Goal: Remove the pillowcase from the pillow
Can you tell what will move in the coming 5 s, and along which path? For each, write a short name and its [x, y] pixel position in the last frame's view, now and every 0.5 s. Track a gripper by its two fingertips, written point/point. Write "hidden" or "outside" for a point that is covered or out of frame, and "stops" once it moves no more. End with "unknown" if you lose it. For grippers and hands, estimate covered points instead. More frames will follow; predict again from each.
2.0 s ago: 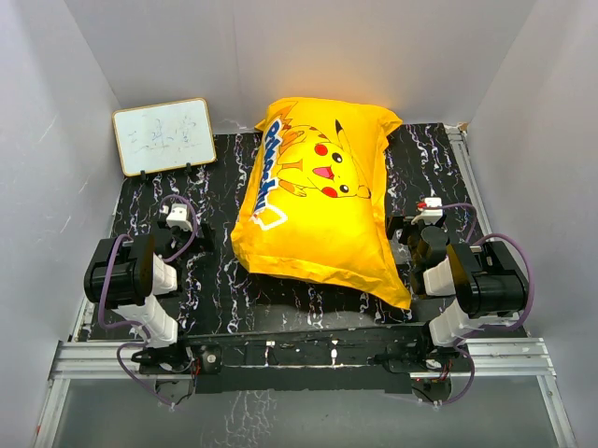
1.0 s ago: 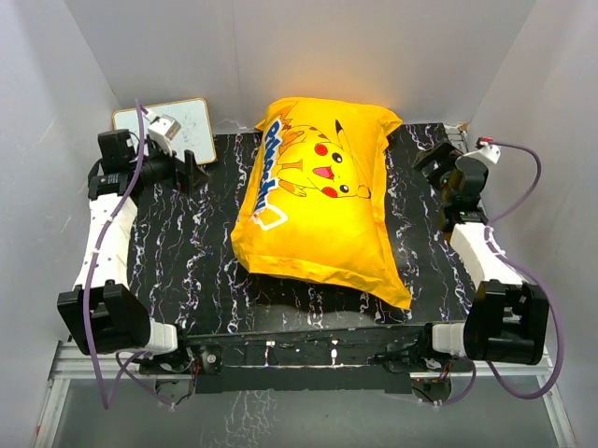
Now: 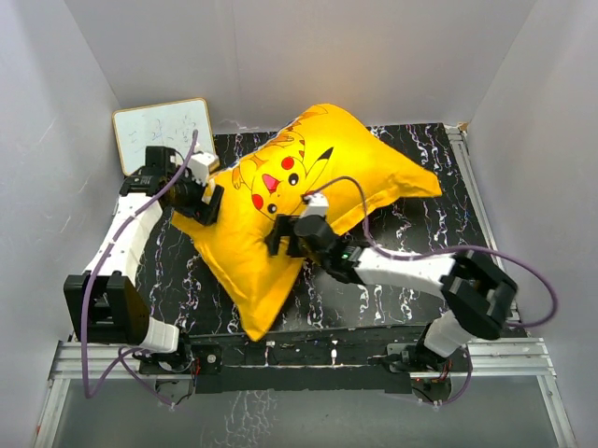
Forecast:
yellow Pikachu pillowcase: [294, 201] [287, 199] [289, 193] [293, 189] [294, 187] [294, 185] [295, 186] [299, 209] [303, 217] [310, 197] [312, 193]
robot's left gripper: [198, 206]/[222, 219] [197, 206]/[221, 226] [189, 217]/[213, 238] [190, 203]/[214, 225] [165, 236]/[188, 258] [169, 220]/[190, 238] [187, 224]/[189, 225] [178, 179]/[180, 180] [199, 176]/[202, 177] [206, 154]/[233, 167] [214, 160]/[240, 170]
robot's right gripper: [265, 240]/[293, 239] [252, 243]/[280, 237] [372, 195]/[401, 207] [370, 231]/[398, 241] [349, 254]/[380, 262] [364, 245]/[391, 256] [374, 237]/[376, 238] [402, 188]/[404, 189] [393, 161]/[395, 162] [376, 133]/[391, 139] [321, 127]/[355, 130]

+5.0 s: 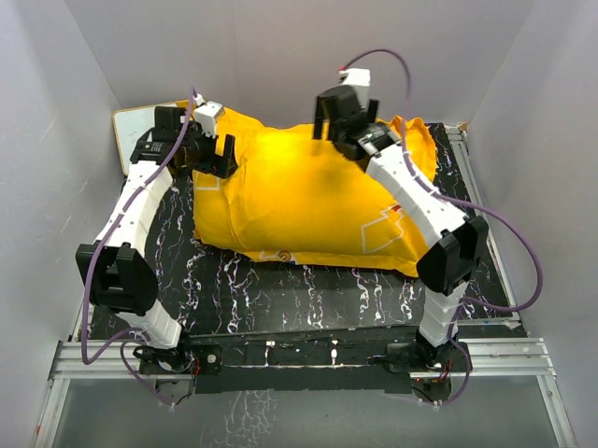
yellow Pikachu pillowcase: [312, 193] [318, 183] [316, 179] [316, 178] [318, 177] [318, 178] [317, 180] [316, 180] [323, 176] stops
robot's left gripper: [214, 160]/[240, 170] [201, 179]/[226, 180] [185, 196]/[208, 193] [203, 213]/[214, 208] [202, 207]/[203, 207] [225, 173]/[231, 174] [229, 180]/[233, 179] [221, 195]/[222, 195] [218, 209]/[219, 209] [213, 177]/[224, 177] [231, 194]/[244, 194]
robot's right gripper: [323, 126]/[357, 129] [240, 173]/[273, 163] [234, 163]/[267, 153] [234, 161]/[257, 151] [269, 144]/[272, 143] [278, 152]/[280, 151] [262, 152]/[282, 149] [233, 170]/[253, 164] [258, 159]/[262, 158] [259, 169]/[261, 169] [246, 183]/[251, 182]

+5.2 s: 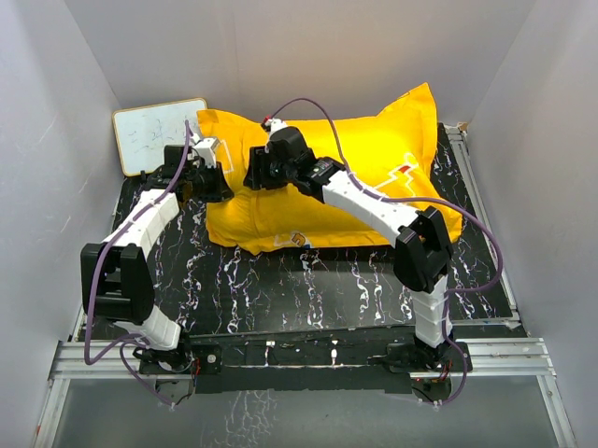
yellow Pikachu pillowcase: [327, 179] [327, 179] [327, 179] [328, 179] [328, 179] [327, 181] [326, 185] [326, 190] [326, 195] [304, 178] [292, 161]
white pillow: hidden hidden [325, 179] [326, 179] [326, 179] [325, 181] [324, 184] hidden hidden [304, 176] [292, 160]
robot's left gripper: [232, 195]/[234, 195] [229, 196]/[230, 196] [228, 196]/[229, 196] [240, 184]/[258, 186] [240, 186]/[253, 188] [212, 188]/[228, 190] [213, 184]/[222, 185] [203, 172]/[223, 177] [221, 175]/[223, 175] [221, 133]/[222, 133] [237, 106]/[239, 107]
robot's right gripper: [246, 181]/[259, 179] [262, 175]/[268, 174] [271, 175]/[273, 174] [265, 182]/[267, 182] [266, 186]/[267, 186] [267, 187]/[268, 187] [278, 183]/[280, 182] [270, 192]/[272, 191] [280, 212]/[282, 212] [295, 200]/[296, 200] [317, 221]/[319, 221]

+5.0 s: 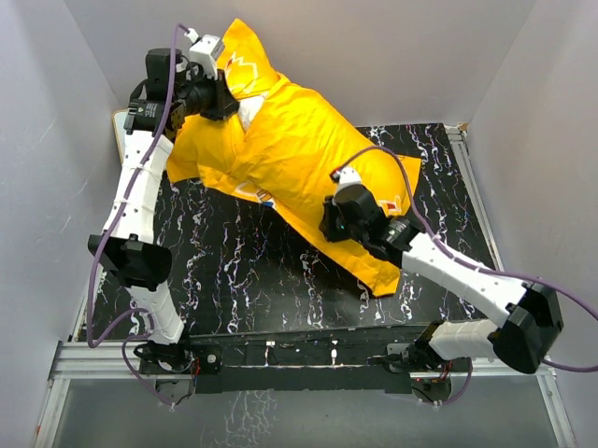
yellow Pikachu pillowcase: [292, 161] [337, 129] [383, 98] [366, 111] [353, 116] [344, 115] [337, 111] [338, 107] [342, 101] [337, 102] [331, 108]
white pillow: [292, 159] [336, 129] [380, 100] [364, 113] [351, 118] [343, 116] [336, 112] [337, 107] [342, 103] [336, 104] [330, 109]
robot's left gripper: [240, 104]/[242, 105] [318, 95]/[320, 97] [346, 119]/[347, 122] [325, 122]/[326, 124] [324, 123]/[326, 125] [307, 122]/[317, 138] [302, 108]/[314, 131] [309, 99]/[317, 113] [303, 79]/[314, 94] [285, 67]/[303, 84] [280, 73]/[299, 101]
robot's right gripper: [320, 225]/[321, 225] [322, 242]/[323, 242] [276, 194]/[277, 193] [333, 210]/[351, 208] [350, 147]/[373, 155] [346, 148]/[348, 149] [329, 146]/[330, 146] [327, 143]/[328, 143] [330, 138]/[332, 138] [328, 136]/[330, 136] [321, 143]/[323, 143]

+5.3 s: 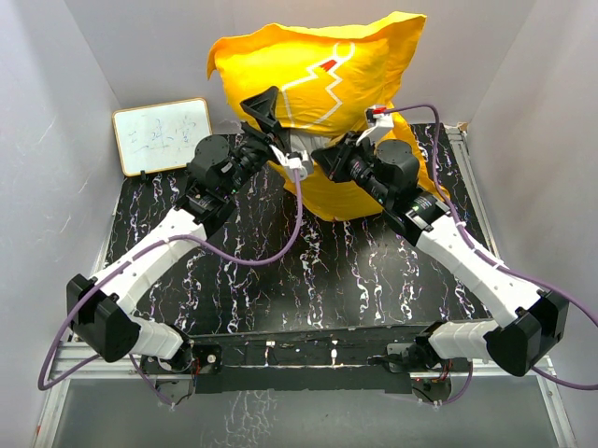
yellow Pikachu pillowcase: [328, 111] [330, 109] [335, 108] [331, 107] [325, 110] [321, 120] [319, 120] [316, 117] [306, 111] [297, 106] [297, 106]
white pillow: [327, 112] [329, 110] [334, 109] [330, 108] [324, 112] [320, 122] [319, 122] [315, 118] [306, 111] [297, 106] [297, 106]
robot's left gripper: [276, 89]/[288, 115] [285, 93]/[289, 112] [277, 82]/[288, 98] [273, 75]/[284, 87] [275, 74]/[284, 85] [283, 97]/[290, 105] [288, 102]/[293, 107] [290, 103]/[294, 107] [290, 104]/[291, 105] [267, 113]/[274, 121] [283, 107]/[297, 134]
robot's right gripper: [315, 152]/[316, 152] [314, 153]/[315, 153] [316, 151]/[317, 151] [316, 146]/[317, 146] [319, 138]/[320, 138] [350, 138]/[375, 134] [293, 151]/[322, 137] [292, 130]/[329, 121] [279, 117]/[314, 111] [306, 117]/[308, 117] [303, 122]/[305, 122]

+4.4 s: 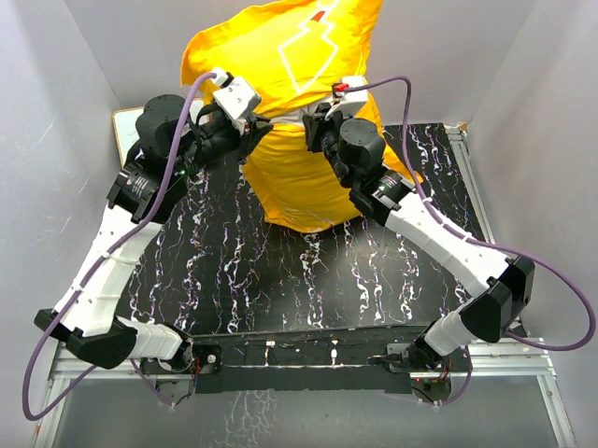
yellow Pikachu pillowcase: [297, 106] [297, 106] [293, 106] [292, 107] [295, 112] [294, 121] [314, 166] [366, 232] [370, 242] [369, 237] [367, 230]
white pillow: [297, 106] [297, 106] [293, 106] [292, 107] [295, 112] [294, 121] [314, 166] [364, 232] [368, 242] [367, 237] [366, 230]
robot's left gripper: [271, 120]/[274, 124] [282, 107]/[298, 135] [279, 96]/[290, 116] [263, 63]/[273, 78] [233, 75]/[253, 94] [253, 85]/[255, 88] [275, 124]/[275, 125] [258, 187]/[275, 196] [271, 233]/[284, 247] [268, 227]/[269, 228] [265, 161]/[279, 166]
robot's right gripper: [305, 115]/[307, 115] [303, 122]/[305, 122] [303, 130]/[305, 130] [307, 159]/[309, 159] [317, 167]/[319, 167] [327, 194]/[329, 194] [329, 185]/[332, 185] [314, 169]/[329, 169] [317, 186]/[342, 182] [320, 218]/[342, 209] [312, 209]/[315, 208]

